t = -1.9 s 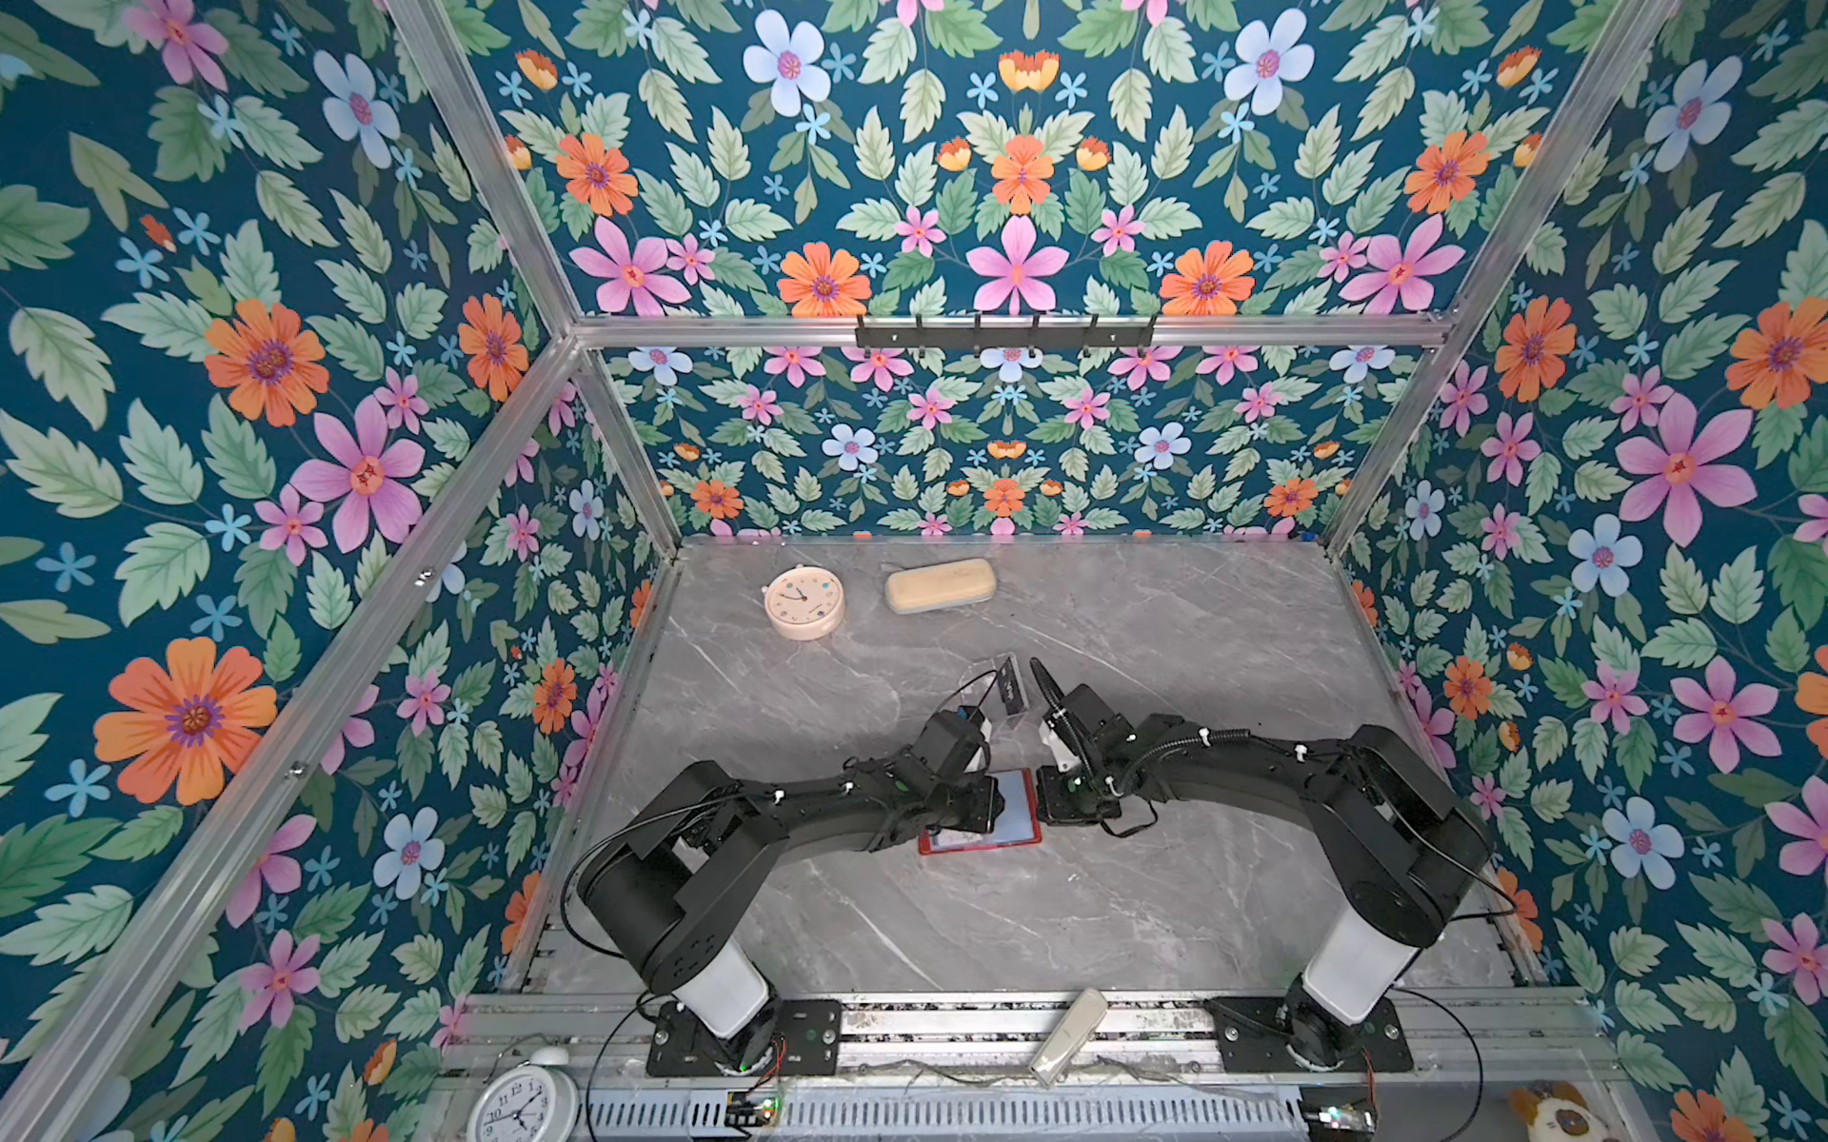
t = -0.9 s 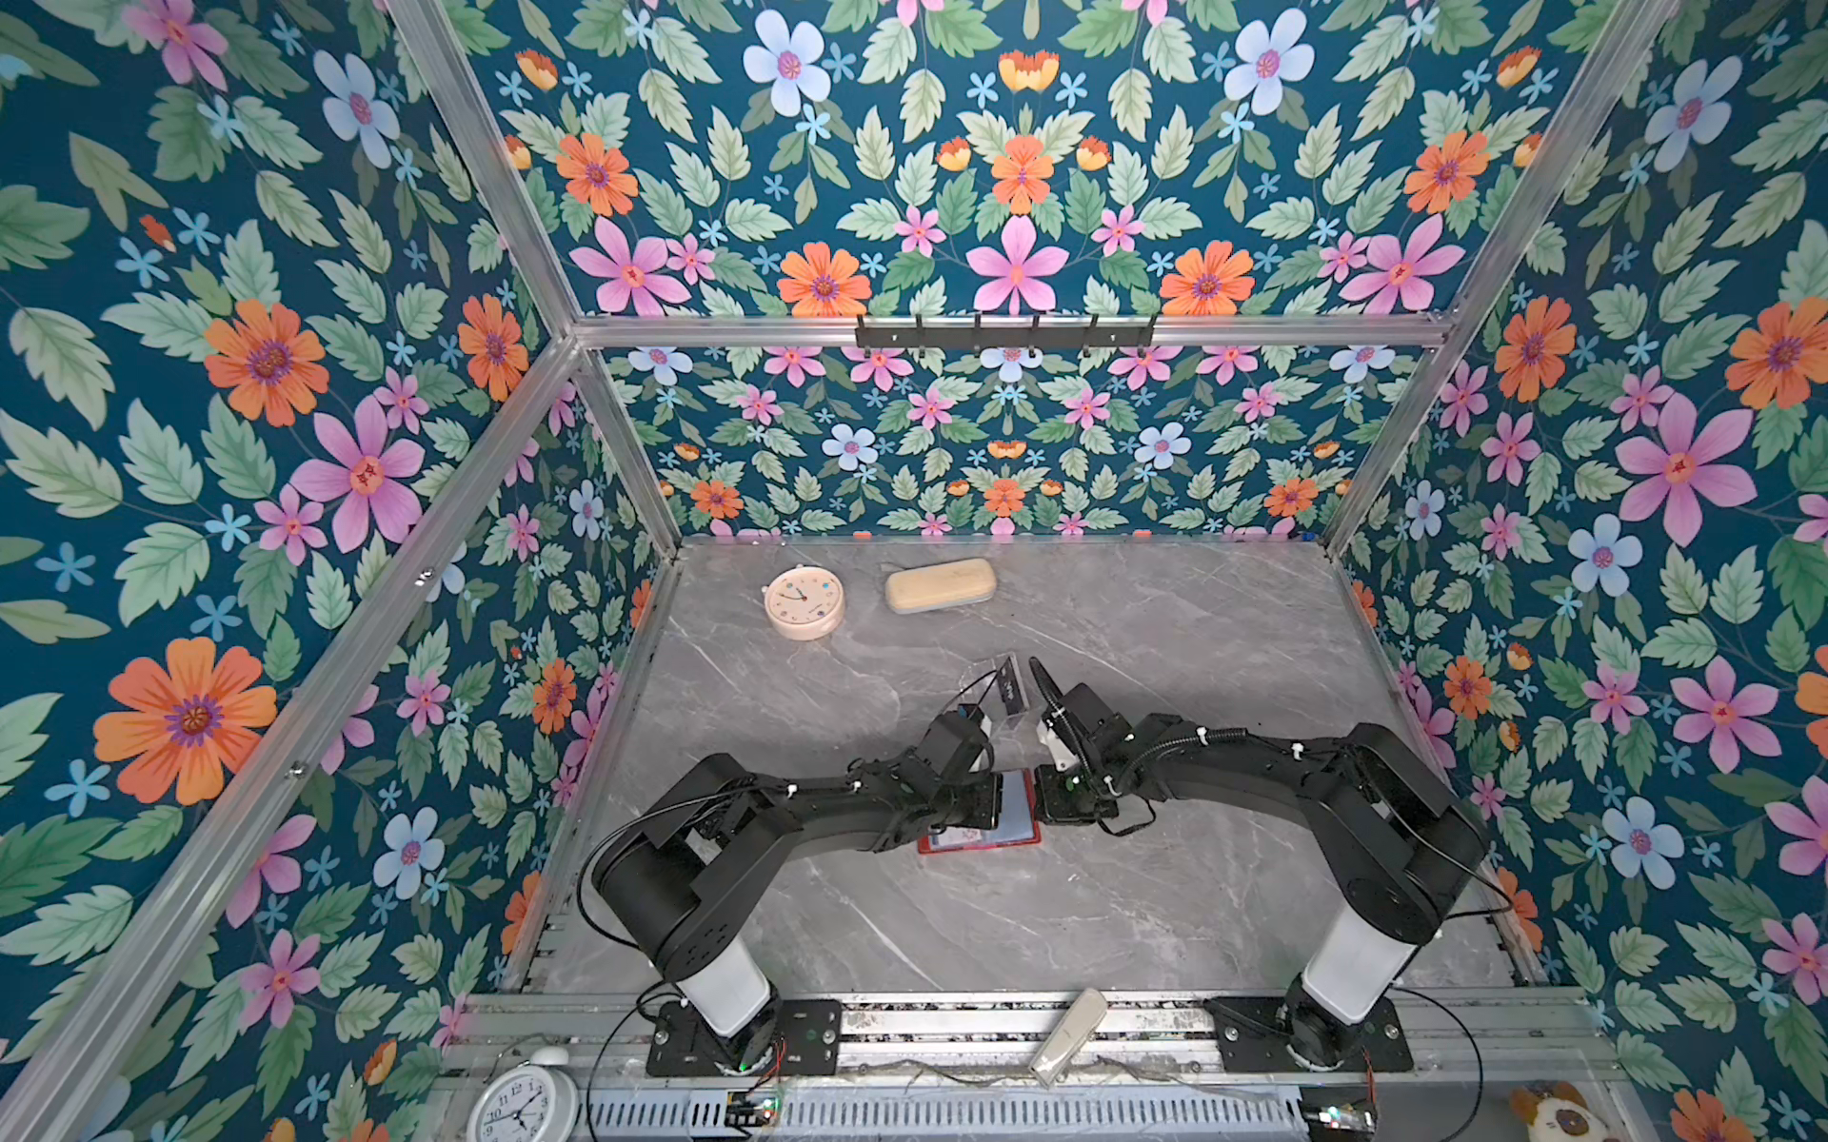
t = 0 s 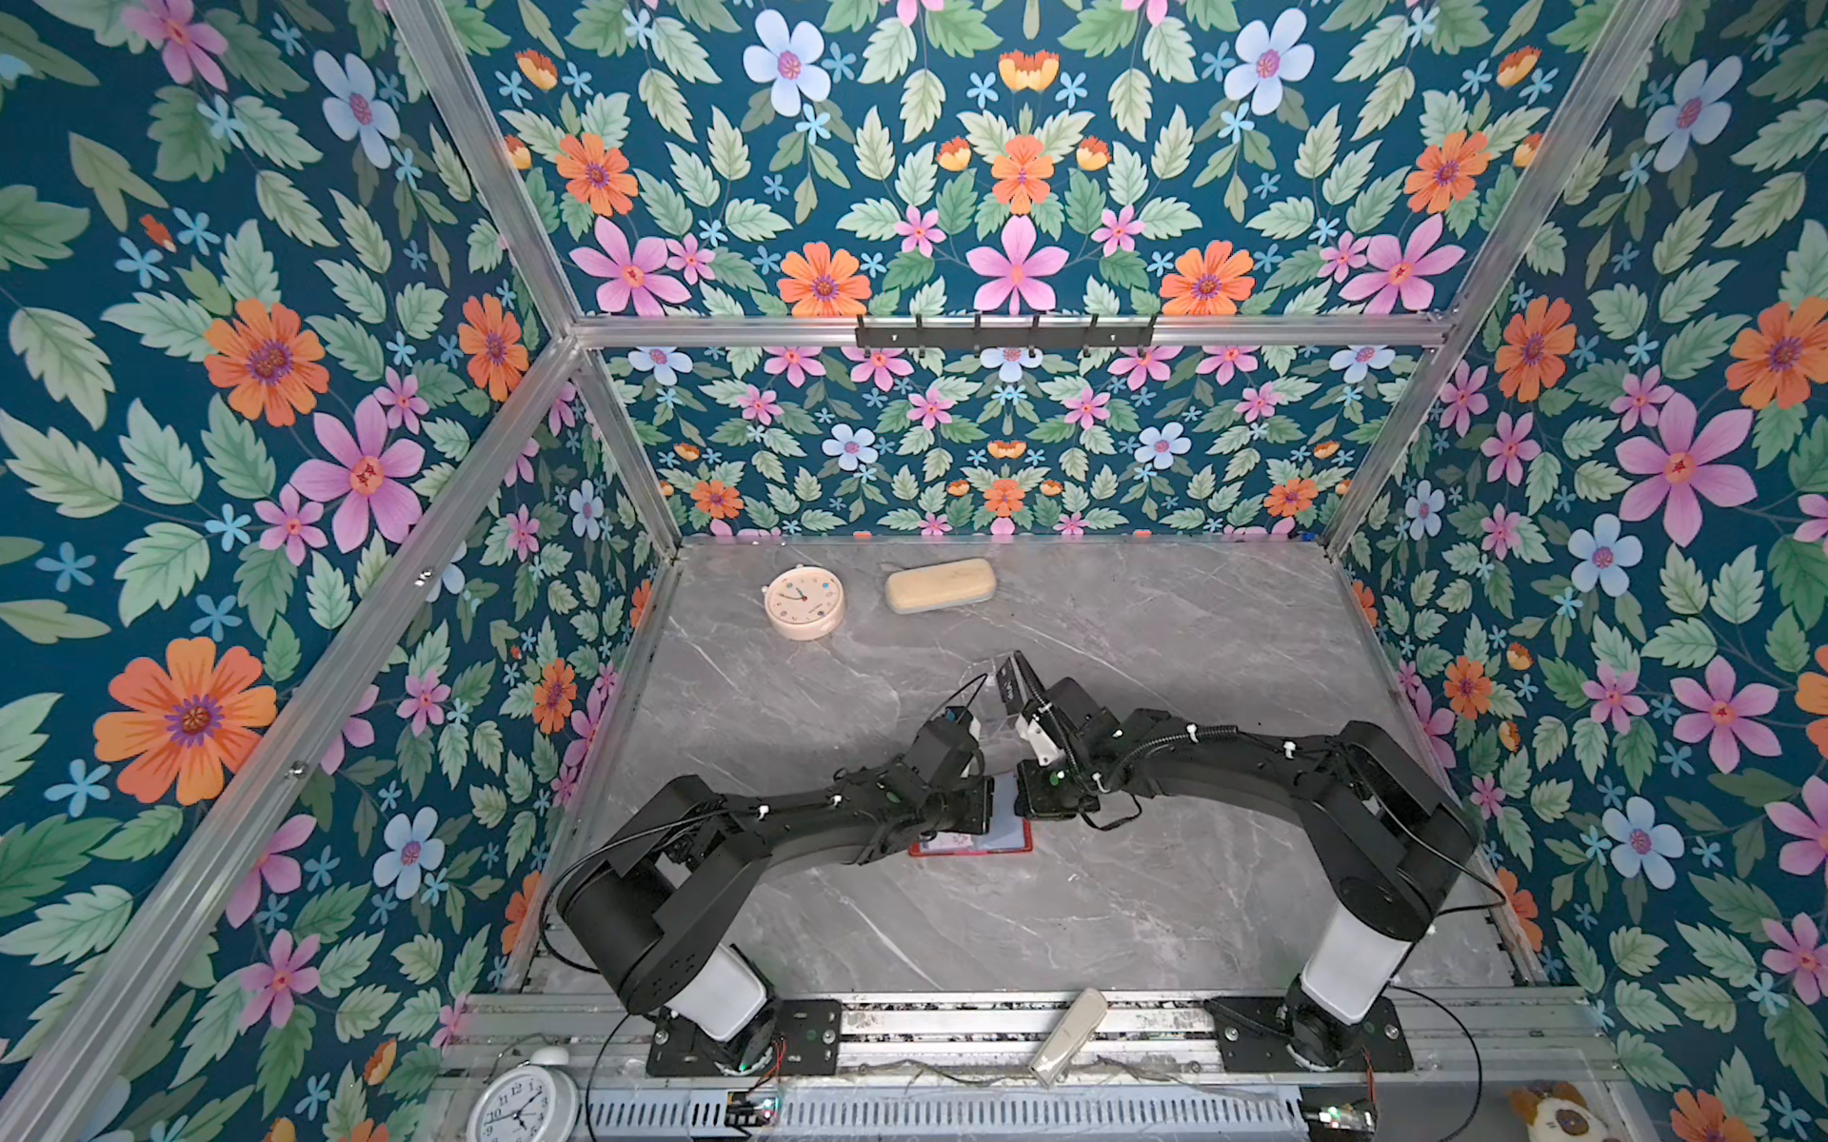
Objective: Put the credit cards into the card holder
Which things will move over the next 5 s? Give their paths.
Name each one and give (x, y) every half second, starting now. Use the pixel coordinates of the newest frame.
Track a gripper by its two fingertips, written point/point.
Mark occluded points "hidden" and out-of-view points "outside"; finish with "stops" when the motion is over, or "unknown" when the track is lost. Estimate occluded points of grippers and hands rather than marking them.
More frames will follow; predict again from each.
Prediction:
red card holder: (971, 817) (971, 817) (971, 817) (971, 817) (987, 814) (1014, 811) stops
robot's left gripper: (988, 802)/(988, 802) (966, 793)/(982, 795) (913, 790)/(929, 790) (901, 810)/(937, 811) (932, 815)/(950, 816) (958, 821)/(975, 822) (963, 788)/(987, 790) (942, 719)/(969, 718) (950, 689)/(973, 685) (961, 693)/(979, 688) (963, 698)/(981, 692)
robot's right gripper: (1015, 810)/(1020, 810) (987, 809)/(1005, 808) (962, 809)/(971, 808) (965, 814)/(966, 814) (981, 814)/(982, 814) (1005, 810)/(1009, 810) (1014, 796)/(1029, 794) (1029, 729)/(1049, 728) (1015, 687)/(1040, 685) stops

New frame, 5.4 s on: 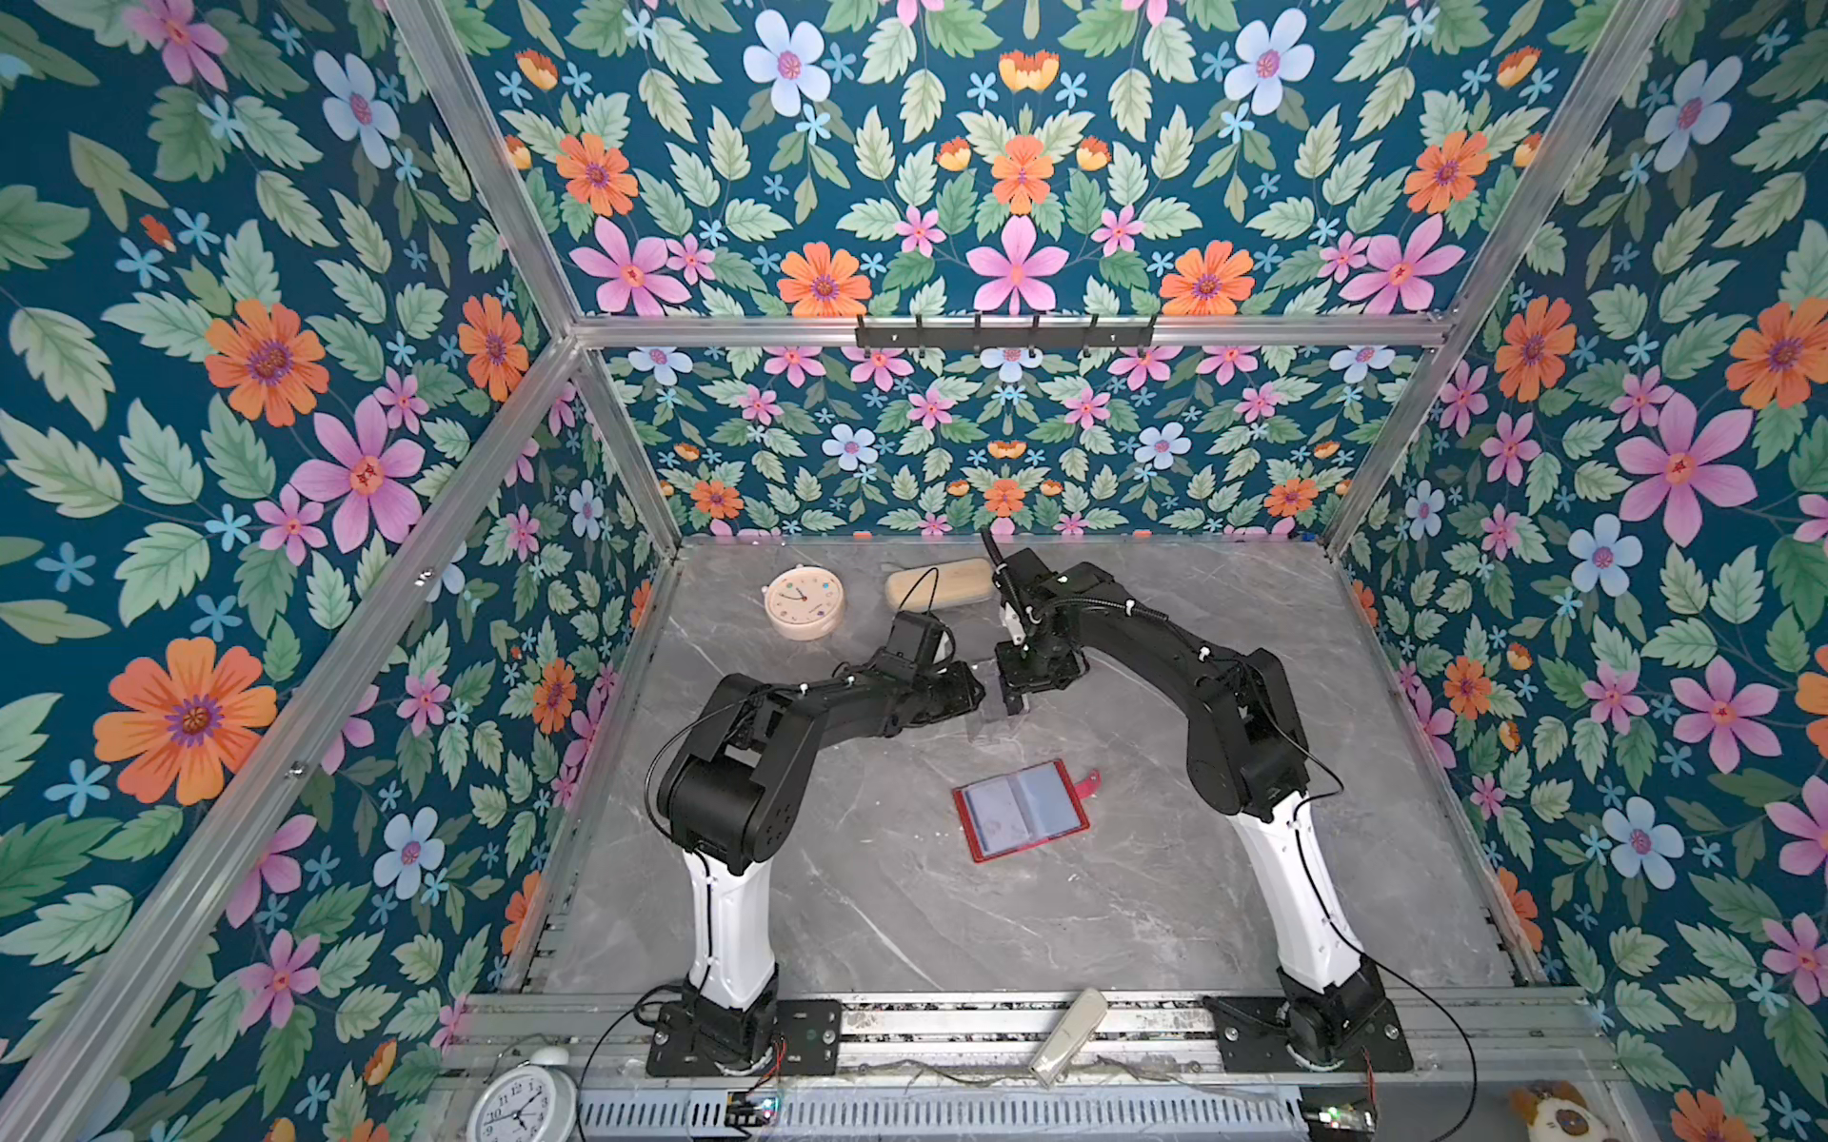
black credit card: (1008, 679) (1005, 665) (1002, 660) (1000, 654) (1017, 662) (1052, 707) (1066, 765) (1054, 787) (1045, 791) stops
robot's left gripper: (963, 698)/(981, 692) (963, 697)/(981, 692) (963, 697)/(980, 692) (963, 698)/(980, 692) (956, 698)/(983, 690) (949, 708)/(985, 706) (950, 801)/(964, 800) (969, 810)/(969, 810) stops
robot's right gripper: (1010, 690)/(1033, 686) (1014, 683)/(1035, 677) (1017, 678)/(1031, 675) (1020, 672)/(1026, 670) (1027, 670)/(1028, 670) (1057, 701)/(1058, 700) (1070, 784)/(1070, 784) (1051, 790)/(1052, 790) (1042, 795)/(1043, 795) stops

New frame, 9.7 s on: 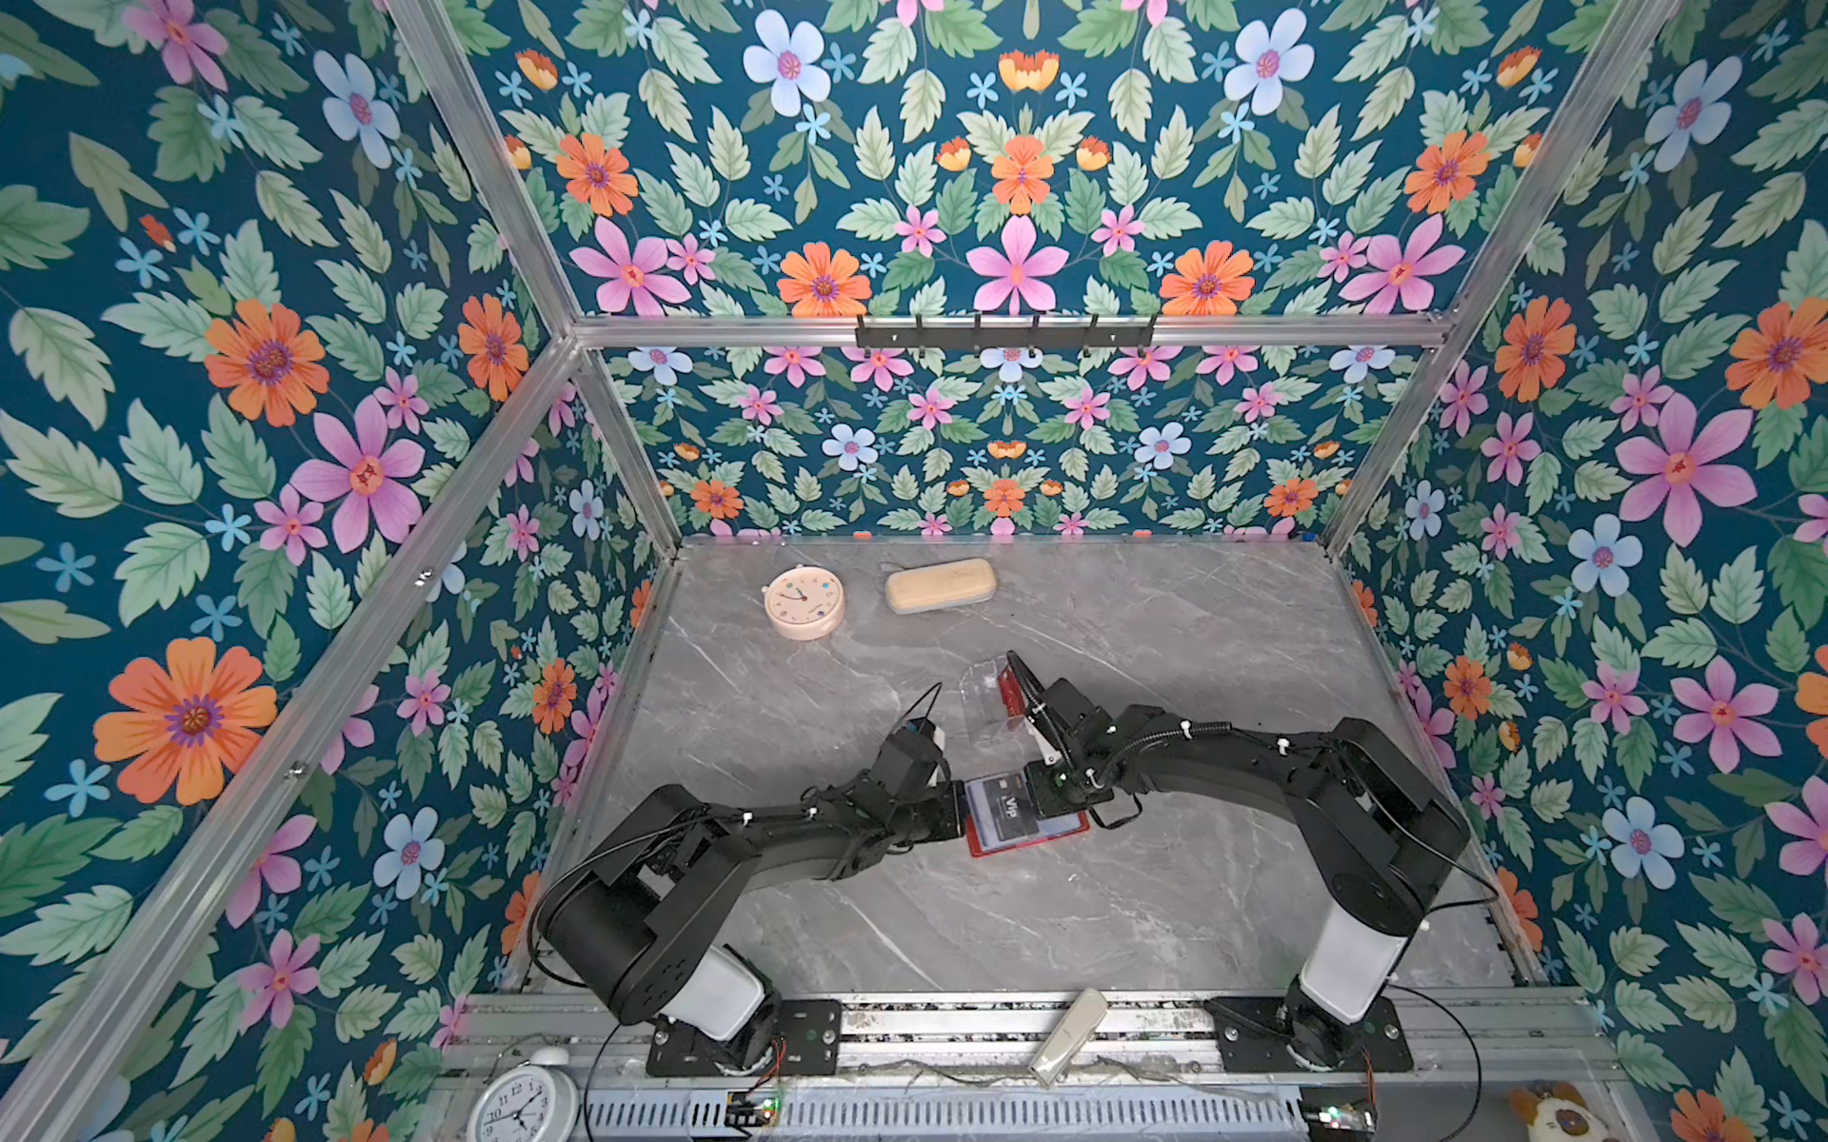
robot's right gripper: (1039, 801)/(1041, 801) (1022, 803)/(1034, 800) (1018, 806)/(1036, 801) (1048, 805)/(1065, 802) (1056, 803)/(1072, 801) (1054, 802)/(1070, 800) (1055, 804)/(1071, 803) (1056, 804)/(1072, 803) (1068, 814)/(1082, 813) (1083, 831)/(1098, 830) (1098, 812)/(1116, 812)

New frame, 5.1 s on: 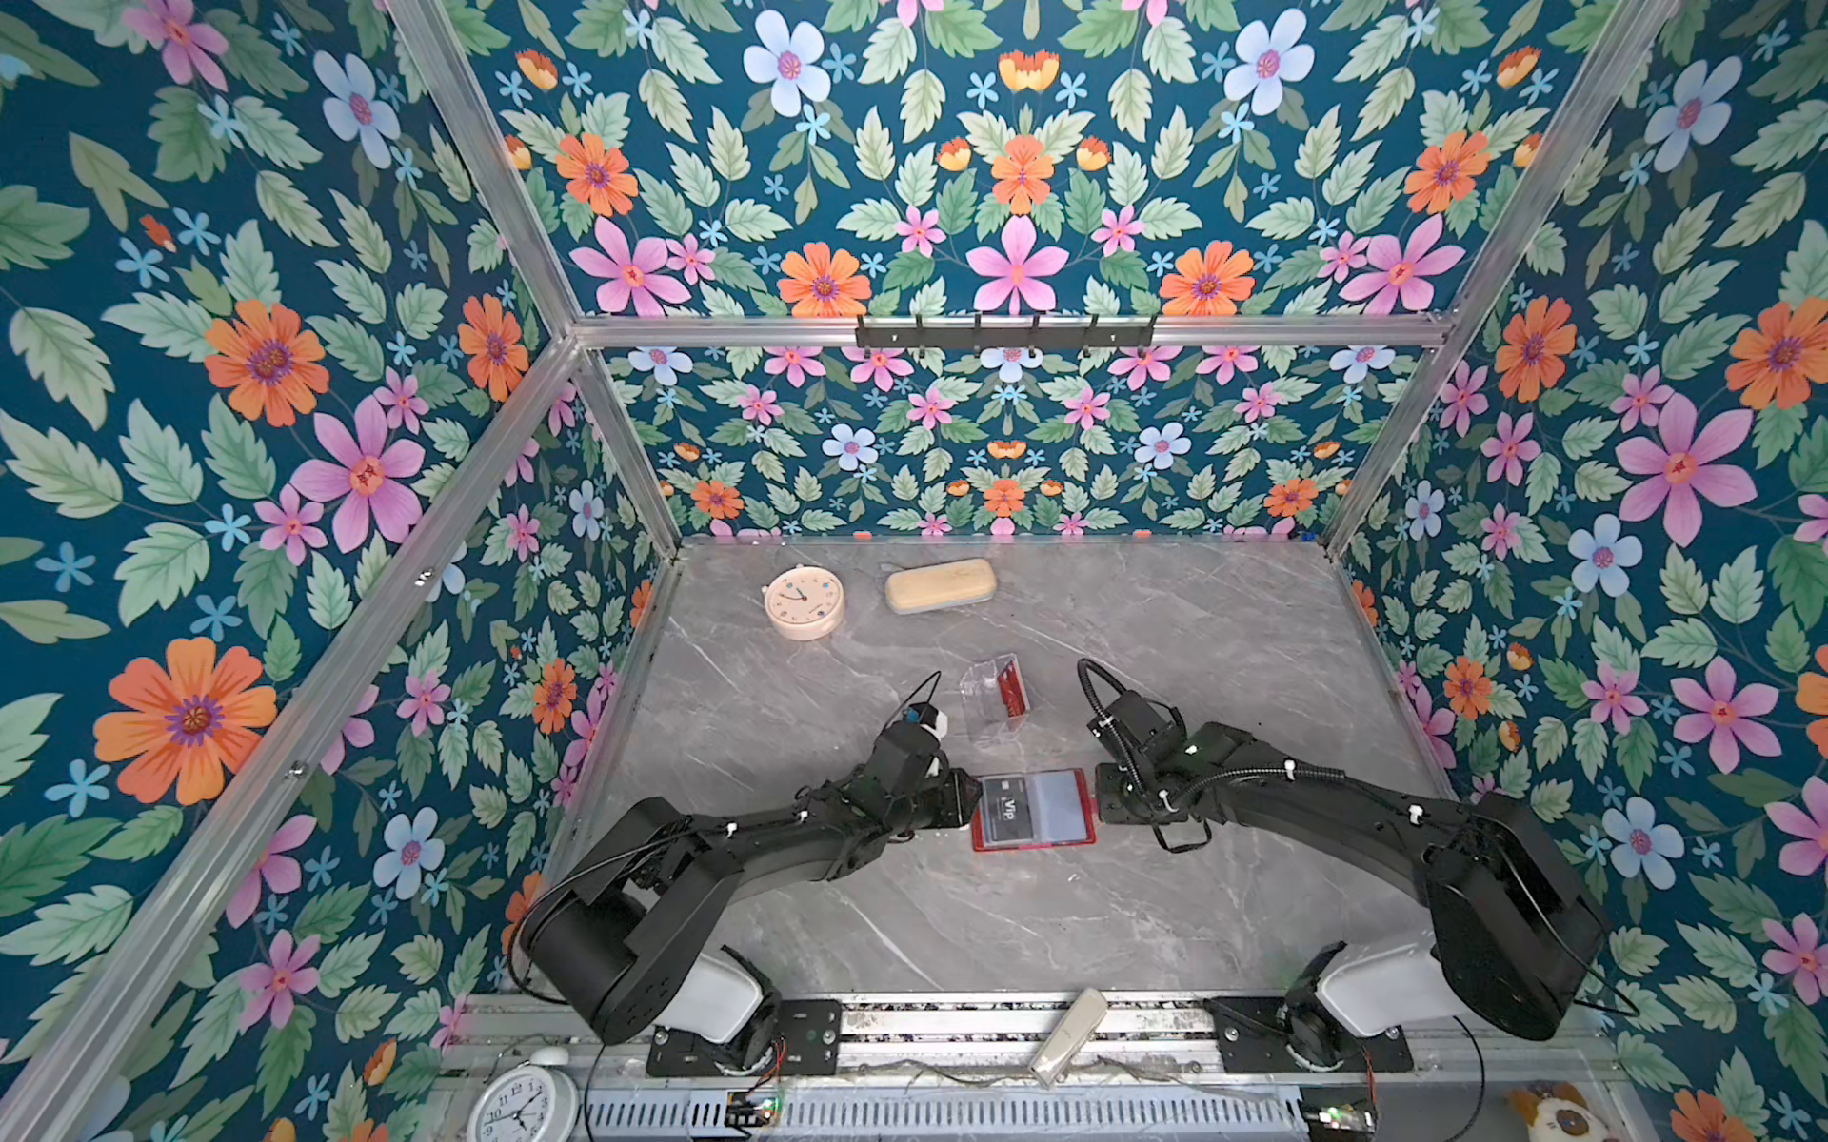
red card holder: (1031, 808) (1031, 808) (1035, 808) (1039, 810) (1042, 809) (1045, 806) (1055, 800) (1067, 797) stops
robot's left gripper: (958, 791)/(979, 789) (948, 817)/(972, 816) (970, 818)/(990, 817) (977, 822)/(986, 821) (983, 816)/(983, 816) (989, 808)/(1002, 806) (1006, 792)/(1021, 790) (1042, 784)/(1056, 783) (1067, 792)/(1081, 792) stops

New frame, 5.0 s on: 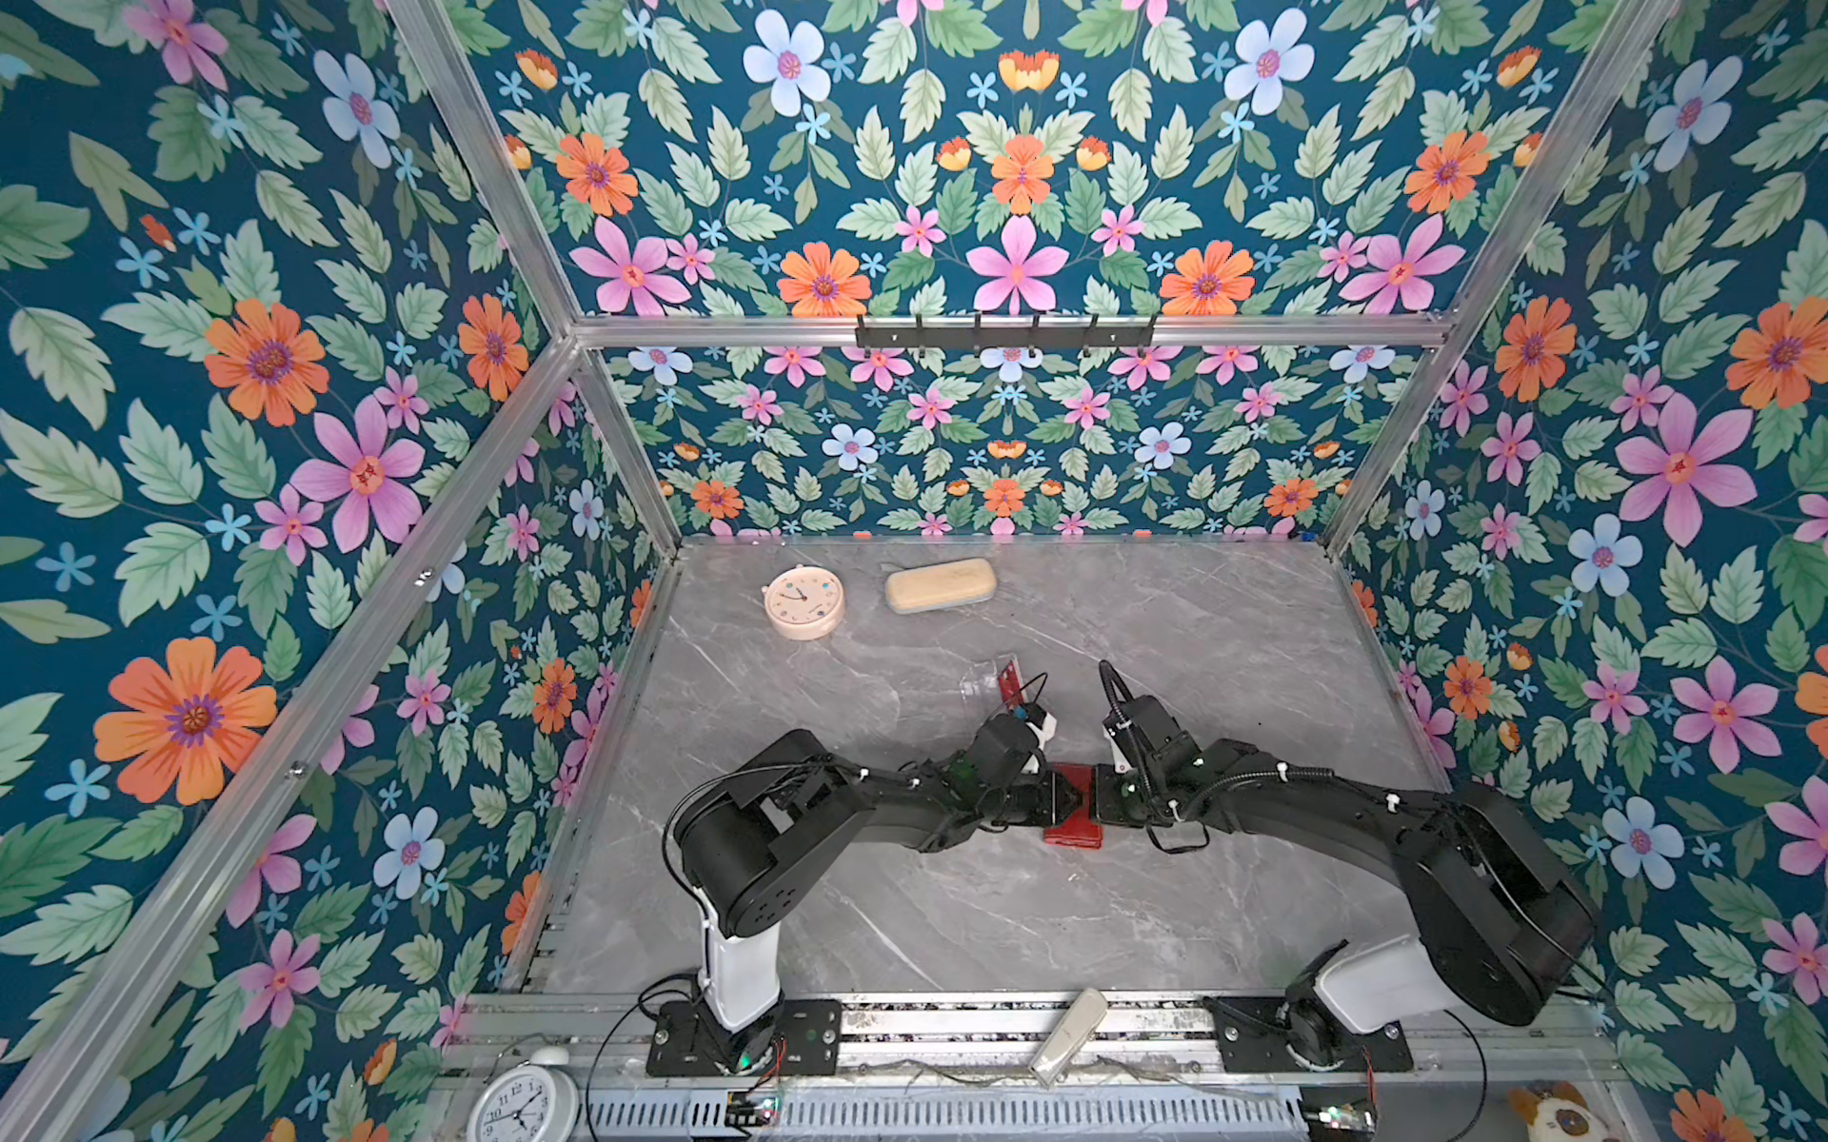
robot's right gripper: (1090, 806)/(1091, 806) (1081, 799)/(1082, 800) (1063, 790)/(1089, 793) (1116, 783)/(1128, 785) (1091, 794)/(1103, 796) (1080, 799)/(1091, 801) (1078, 800)/(1089, 801) (1078, 801)/(1088, 802) (1077, 800)/(1088, 801) (1079, 799)/(1098, 801) (1080, 811)/(1104, 812)

